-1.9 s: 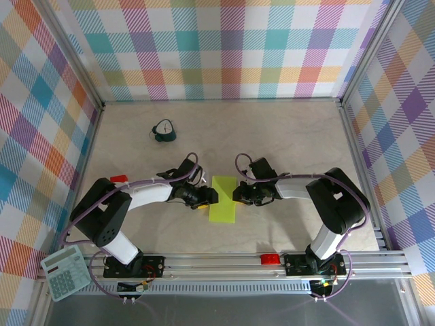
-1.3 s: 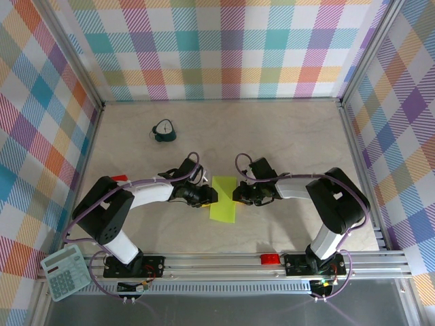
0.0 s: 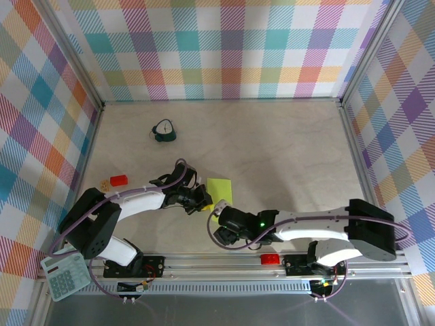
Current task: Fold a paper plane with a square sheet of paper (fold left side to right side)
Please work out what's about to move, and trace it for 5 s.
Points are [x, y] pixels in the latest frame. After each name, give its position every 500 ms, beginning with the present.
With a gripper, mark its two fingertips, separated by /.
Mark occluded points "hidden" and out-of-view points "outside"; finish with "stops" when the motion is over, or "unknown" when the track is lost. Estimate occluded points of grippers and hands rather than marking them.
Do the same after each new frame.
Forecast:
robot's left gripper: [212, 204]/[212, 204] [212, 205]/[212, 205] [211, 206]/[212, 206] [201, 195]/[208, 192] [211, 192]/[212, 192] [217, 196]/[217, 196] stops
robot's right gripper: [220, 231]/[230, 220] [214, 224]/[222, 213] [218, 217]/[219, 217] [221, 217]/[221, 217] [220, 220]/[220, 220] [219, 219]/[219, 219] [224, 216]/[224, 216] [229, 215]/[229, 215] stops

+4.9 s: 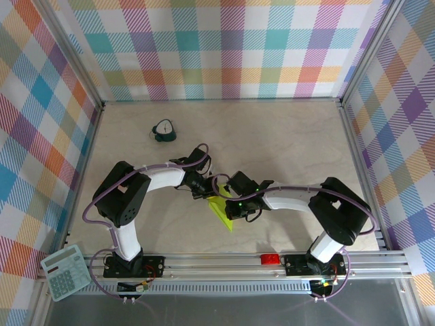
robot's left gripper: [217, 196]/[217, 196] [213, 191]/[216, 191] [210, 204]/[212, 204] [216, 207]/[218, 207] [216, 210]/[218, 209] stops
robot's right gripper: [230, 214]/[230, 214] [228, 215]/[229, 215] [227, 215]/[227, 215] [226, 215]/[226, 215] [226, 215]/[226, 215] [226, 215]/[226, 215] [228, 212]/[231, 211] [226, 219]/[228, 219] [221, 225]/[223, 225] stops

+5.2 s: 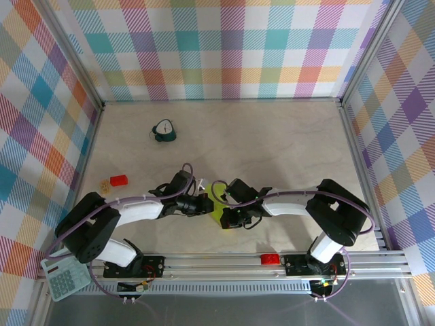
robot's left gripper: [215, 209]/[215, 209] [220, 217]/[220, 217] [219, 217]/[219, 217] [217, 216]/[217, 216] [207, 207]/[207, 207] [197, 195]/[198, 195] [212, 210]/[212, 210] stops

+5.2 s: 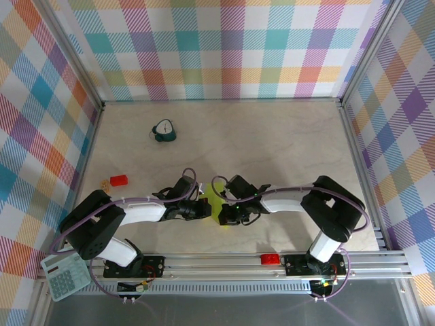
robot's left gripper: [210, 212]/[210, 212] [210, 212]/[211, 212] [212, 212]/[213, 212] [196, 195]/[206, 192] [195, 203]/[205, 199] [198, 204]/[206, 201] [202, 203]/[205, 202] [204, 196]/[207, 195] [206, 195]/[208, 194] stops
robot's right gripper: [221, 224]/[221, 224] [231, 230]/[231, 230] [237, 215]/[241, 215] [228, 207]/[235, 207] [225, 205]/[234, 205] [226, 206]/[234, 205] [227, 206]/[235, 205] [219, 215]/[228, 210] [218, 217]/[227, 211] stops

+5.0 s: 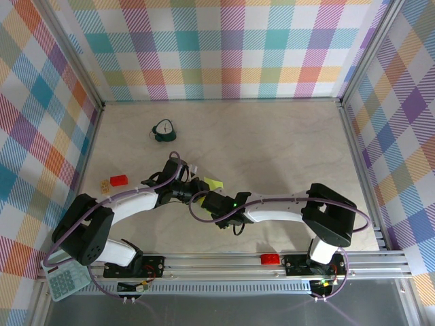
robot's left gripper: [208, 193]/[211, 192] [207, 194]/[211, 191] [186, 181]/[193, 176] [188, 194]/[195, 189] [205, 203]/[211, 199] [211, 202]/[217, 199] stops
robot's right gripper: [221, 218]/[227, 213] [224, 217]/[225, 216] [224, 219]/[224, 218] [224, 219]/[224, 219] [225, 219]/[225, 219] [226, 219]/[226, 219] [225, 220]/[226, 220] [222, 212]/[228, 211] [223, 208]/[228, 208] [222, 208]/[224, 208] [226, 208]/[227, 208]

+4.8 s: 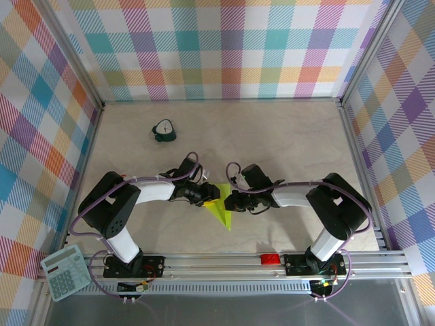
robot's left gripper: [214, 201]/[220, 199] [213, 201]/[220, 199] [213, 201]/[220, 199] [213, 201]/[220, 199] [212, 199]/[219, 196] [221, 195]/[221, 195] [220, 198]/[220, 198] stops
robot's right gripper: [225, 208]/[225, 208] [228, 208]/[228, 208] [229, 208]/[229, 208] [229, 209]/[229, 209] [227, 209]/[227, 209] [227, 209]/[227, 209] [227, 209]/[227, 209] [226, 209]/[226, 209] [225, 205]/[229, 204] [225, 209]/[225, 209] [220, 218]/[220, 218]

